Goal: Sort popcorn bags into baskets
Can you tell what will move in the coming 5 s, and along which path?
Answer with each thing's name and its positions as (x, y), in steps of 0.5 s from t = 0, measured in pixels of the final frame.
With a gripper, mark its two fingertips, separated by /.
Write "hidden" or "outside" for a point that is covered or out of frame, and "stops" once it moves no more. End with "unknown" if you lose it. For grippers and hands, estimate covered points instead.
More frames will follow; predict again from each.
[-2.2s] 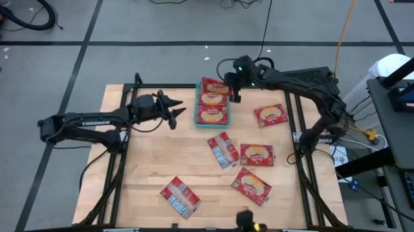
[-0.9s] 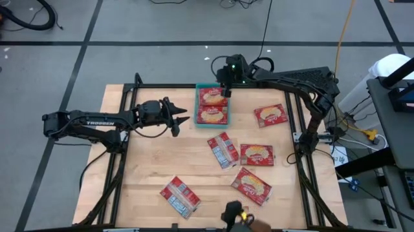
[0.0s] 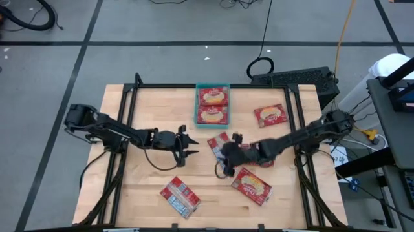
red popcorn bag: (223, 150) (223, 150) (220, 153) (218, 156) (217, 157) (217, 156) (213, 155) (207, 153) (205, 152) (201, 153) (201, 154)
robot's left gripper: (199, 144)/(199, 151) (198, 148)/(198, 155) (198, 154)/(197, 162) (202, 167)/(198, 176) (209, 167)/(206, 177) (209, 166)/(206, 175) (208, 166)/(205, 174) (205, 156)/(204, 167) (204, 159)/(204, 160) (199, 153)/(199, 154) (198, 146)/(198, 147)
robot's right gripper: (218, 156)/(220, 149) (222, 169)/(225, 160) (220, 165)/(221, 164) (211, 168)/(211, 168) (224, 174)/(224, 171) (227, 174)/(231, 166) (223, 168)/(223, 168) (214, 166)/(214, 166) (212, 164)/(212, 163) (210, 160)/(213, 151) (206, 150)/(208, 142)

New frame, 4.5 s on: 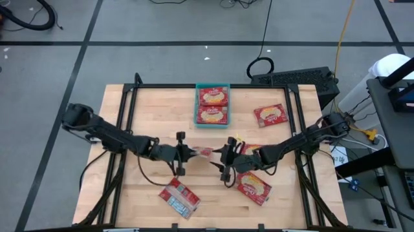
red popcorn bag: (201, 153) (201, 154) (201, 155) (202, 155) (211, 154) (213, 153) (213, 147) (209, 127) (210, 113) (213, 111) (213, 115)
robot's left gripper: (199, 153)/(199, 154) (198, 146)/(198, 147) (197, 149)/(197, 150) (197, 155)/(197, 158) (199, 135)/(200, 149) (209, 141)/(208, 153) (213, 146)/(212, 150) (203, 124)/(203, 125) (203, 107)/(203, 108) (207, 107)/(207, 108) (208, 110)/(209, 112)
robot's right gripper: (210, 160)/(213, 151) (206, 150)/(208, 142) (205, 151)/(207, 144) (208, 158)/(208, 157) (223, 158)/(223, 158) (226, 159)/(226, 159) (225, 156)/(225, 156) (229, 135)/(230, 130) stops

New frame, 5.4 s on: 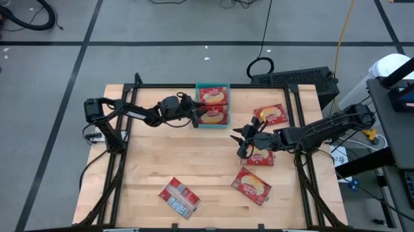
red popcorn bag: (257, 155) (257, 155) (257, 155) (257, 155) (256, 152) (242, 142) (234, 136) (231, 134) stops
red popcorn bag: (252, 186) (252, 186) (252, 186) (252, 186) (249, 181) stops
robot's left gripper: (205, 105)/(208, 111) (200, 108)/(202, 114) (191, 128)/(191, 133) (191, 131)/(192, 137) (191, 130)/(192, 136) (191, 133)/(192, 140) (195, 132)/(197, 144) (218, 135)/(222, 150) (226, 139)/(232, 153) (227, 132)/(235, 145) (215, 126)/(224, 139)
robot's right gripper: (231, 135)/(233, 130) (235, 143)/(237, 139) (243, 166)/(244, 161) (240, 166)/(240, 160) (240, 158)/(240, 155) (229, 144)/(229, 144) (221, 126)/(221, 126) (223, 120)/(223, 120) (223, 117)/(223, 117) stops

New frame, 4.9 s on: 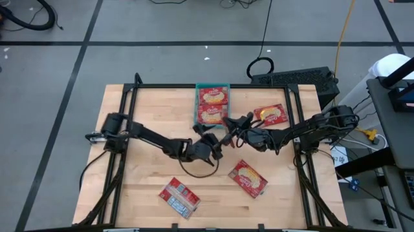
red popcorn bag: (230, 133) (228, 130) (228, 130) (224, 132) (219, 135) (215, 137) (213, 137) (214, 132) (217, 121) (218, 113) (215, 117)
robot's left gripper: (216, 125)/(224, 138) (222, 138)/(228, 152) (224, 127)/(232, 140) (214, 123)/(223, 135) (213, 127)/(219, 137) (207, 131)/(208, 141) (210, 136)/(210, 140) (201, 126)/(201, 127) (200, 112)/(200, 112) (210, 121)/(210, 121) (213, 130)/(213, 130)
robot's right gripper: (223, 118)/(223, 118) (224, 114)/(224, 114) (224, 115)/(224, 115) (223, 121)/(223, 121) (223, 130)/(223, 130) (219, 140)/(219, 140) (217, 143)/(217, 143) (222, 141)/(223, 138) (219, 128)/(221, 123) (217, 118)/(221, 112) (214, 123)/(218, 116)

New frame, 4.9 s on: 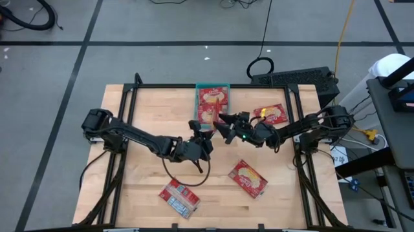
red popcorn bag: (215, 116) (215, 122) (219, 131) (221, 129) (216, 134) (209, 139) (201, 145) (194, 131) (191, 116) (193, 111) (194, 111)
robot's left gripper: (214, 131)/(214, 131) (211, 131)/(211, 131) (211, 130)/(211, 130) (213, 135)/(213, 137) (189, 126)/(193, 136) (200, 139)/(200, 144) (197, 145)/(196, 150) (195, 139)/(195, 139) (186, 112)/(186, 113) (192, 115)/(192, 116) (193, 111)/(193, 112)
robot's right gripper: (214, 121)/(218, 115) (222, 133)/(225, 120) (230, 137)/(231, 125) (224, 130)/(224, 129) (224, 139)/(224, 138) (213, 149)/(213, 149) (204, 149)/(204, 149) (206, 145)/(205, 144) (207, 135)/(211, 130) (207, 128)/(211, 122) (212, 123)/(215, 114)

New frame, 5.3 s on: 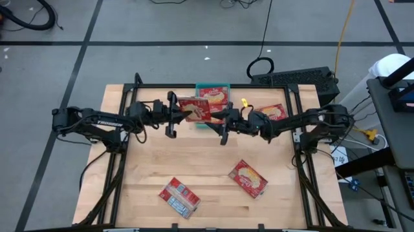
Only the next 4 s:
red popcorn bag: (195, 110) (196, 111) (209, 101) (216, 84) (213, 88) (213, 90) stops
robot's left gripper: (192, 110)/(192, 111) (194, 113)/(194, 115) (186, 101)/(190, 111) (184, 117)/(186, 125) (184, 127)/(185, 132) (184, 129)/(185, 134) stops
robot's right gripper: (205, 122)/(207, 114) (208, 115)/(208, 115) (227, 105)/(227, 105) (230, 82)/(230, 82) (225, 86)/(225, 86) (224, 86)/(225, 85) (221, 86)/(222, 82) (221, 95)/(221, 94) (221, 91)/(221, 91)

